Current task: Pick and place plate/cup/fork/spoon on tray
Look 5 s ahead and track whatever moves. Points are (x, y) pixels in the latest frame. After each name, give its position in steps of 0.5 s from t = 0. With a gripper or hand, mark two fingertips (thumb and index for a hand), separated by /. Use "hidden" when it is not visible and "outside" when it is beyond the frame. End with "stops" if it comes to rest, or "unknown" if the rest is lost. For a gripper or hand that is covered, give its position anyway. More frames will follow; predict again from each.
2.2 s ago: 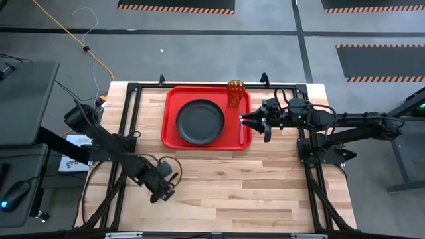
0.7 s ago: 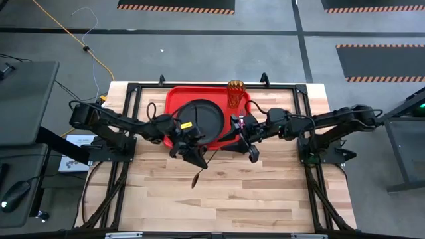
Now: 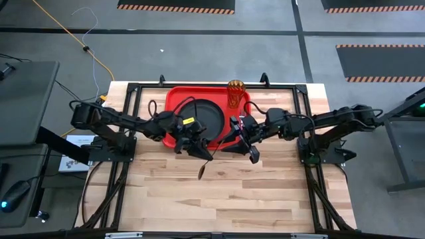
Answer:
black spoon: (209, 162) (208, 162) (212, 165) (233, 166) (241, 147) (229, 122) (216, 91) (203, 87) (206, 86) (203, 87) (196, 92)
robot's left gripper: (212, 159)/(212, 159) (213, 159)/(213, 159) (216, 155)/(214, 155) (211, 136)/(207, 136) (198, 110)/(197, 114) (208, 107)/(210, 112) (210, 98)/(211, 103) (198, 85)/(198, 90) (189, 79)/(189, 83) (189, 80)/(189, 80) (182, 81)/(182, 81)
robot's right gripper: (222, 151)/(219, 144) (221, 149)/(220, 147) (221, 149)/(221, 148) (238, 149)/(238, 149) (254, 141)/(254, 141) (250, 109)/(250, 109) (242, 89)/(242, 89) (225, 86)/(225, 86) (229, 83)/(229, 83) (227, 84)/(227, 84) (232, 107)/(234, 100)

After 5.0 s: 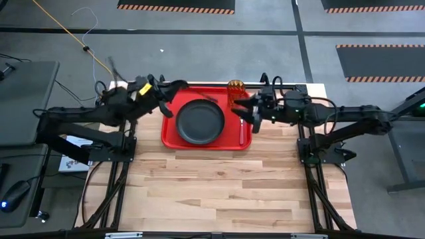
black spoon: (196, 92) (209, 119) (219, 141) (219, 141) (229, 141) (243, 140) (242, 133) (239, 130) stops
robot's left gripper: (182, 81)/(182, 81) (209, 116)/(209, 116) (217, 124)/(217, 124) (217, 125)/(217, 126) (215, 113)/(216, 116) (193, 91)/(194, 96) (189, 86)/(189, 91) (189, 86)/(190, 92) stops
robot's right gripper: (232, 107)/(234, 100) (221, 136)/(222, 130) (216, 142)/(217, 136) (217, 139)/(217, 138) (224, 140)/(224, 140) (245, 144)/(245, 144) (238, 131)/(238, 131) stops

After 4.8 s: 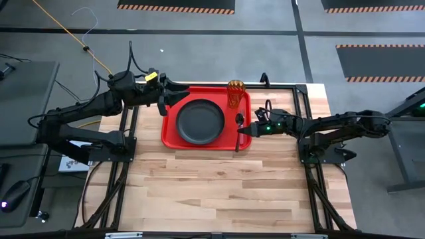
black spoon: (239, 130) (236, 129) stops
robot's left gripper: (189, 87)/(190, 91) (193, 100)/(192, 105) (190, 98)/(188, 103) (190, 98)/(188, 103) (190, 98)/(188, 103) (190, 98)/(188, 103) (190, 98)/(188, 103) (190, 98)/(188, 103) (190, 98)/(188, 103) (190, 99)/(189, 103) (192, 101)/(191, 106)
robot's right gripper: (237, 131)/(237, 131) (235, 128)/(235, 128) (231, 126)/(231, 126) (230, 125)/(230, 125) (231, 126)/(231, 126) (232, 124)/(232, 124) (233, 124)/(233, 124) (230, 124)/(234, 125) (232, 123)/(236, 125) (240, 117)/(245, 117) (254, 118)/(257, 115)

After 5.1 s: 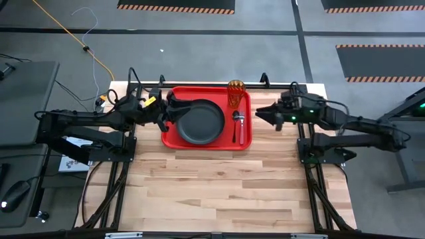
robot's left gripper: (192, 103)/(191, 108) (194, 107)/(193, 113) (185, 106)/(185, 113) (171, 111)/(171, 111) (170, 113)/(170, 113) (161, 119)/(161, 119) (151, 126)/(151, 126) (149, 128)/(149, 128) (152, 127)/(152, 127) (157, 133)/(157, 133) (167, 141)/(167, 141)

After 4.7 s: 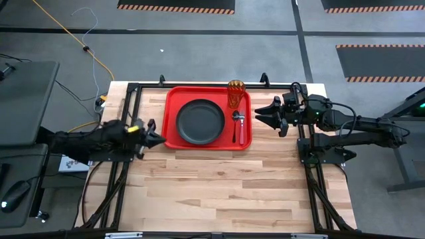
robot's right gripper: (256, 116)/(255, 111) (256, 116)/(255, 111) (256, 116)/(255, 111) (256, 116)/(255, 111) (256, 116)/(255, 111) (256, 116)/(255, 111) (268, 128)/(265, 122) (284, 131)/(281, 125) (276, 136)/(273, 130) (269, 139)/(267, 133) (266, 139)/(266, 133)

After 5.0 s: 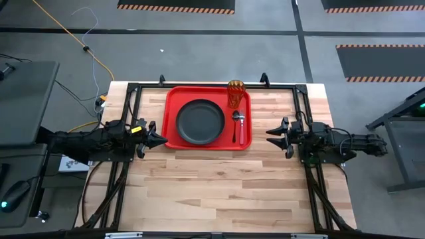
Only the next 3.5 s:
human hand: outside outside outside outside (0, 186)/(6, 180) (1, 189)/(15, 179) (1, 191)/(15, 184) (1, 193)/(15, 184)

